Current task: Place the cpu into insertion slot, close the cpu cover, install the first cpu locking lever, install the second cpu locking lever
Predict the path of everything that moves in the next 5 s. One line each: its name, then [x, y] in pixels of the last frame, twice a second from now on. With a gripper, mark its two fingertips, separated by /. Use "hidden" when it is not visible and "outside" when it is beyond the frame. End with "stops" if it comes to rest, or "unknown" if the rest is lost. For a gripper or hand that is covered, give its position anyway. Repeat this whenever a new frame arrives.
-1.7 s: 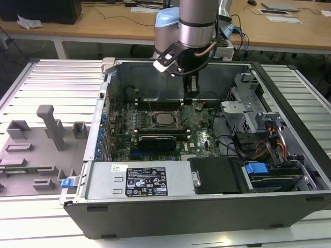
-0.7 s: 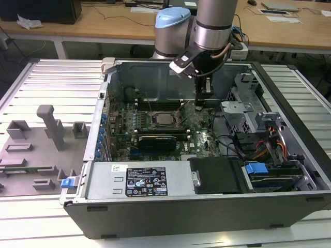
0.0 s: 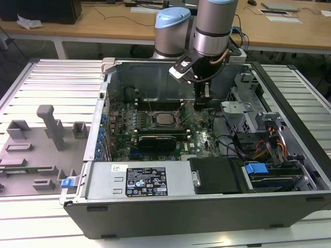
metal CPU cover: [185, 112] [183, 111] [182, 111] [177, 113] [165, 119] stops
metal CPU locking lever: [187, 118] [186, 118] [186, 118] [180, 120] [165, 125] stops
gripper: [198, 109]/[198, 109] [194, 109]/[194, 109] [192, 109]/[192, 109] [185, 109]/[185, 109] [182, 109]/[182, 109] [179, 109]/[179, 109] [171, 112]/[171, 112] [167, 114]/[167, 113] stops

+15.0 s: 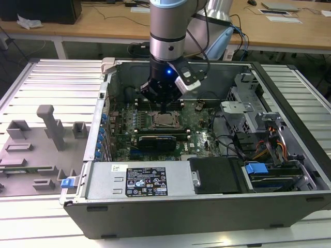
gripper: [163, 112]/[162, 112] [159, 112]/[159, 113] [157, 113]/[156, 113] [154, 113]/[154, 113] [151, 113]/[151, 113] [148, 113]/[148, 113] [145, 111]/[145, 112] [145, 108]/[144, 108] [144, 103]/[144, 103] [144, 100]/[143, 100] [144, 100]/[144, 100]

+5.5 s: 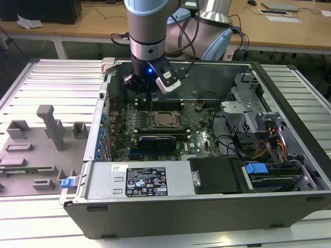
metal CPU locking lever: [152, 102] [157, 104] [160, 105] [160, 105] [161, 105] [161, 106] [162, 106] stops
gripper: [150, 100]/[150, 100] [155, 100]/[155, 100] [161, 100]/[161, 100] [163, 100]/[162, 100] [166, 100]/[165, 101] [167, 101]/[167, 101] [166, 102]/[166, 102] [167, 104]/[167, 104] stops

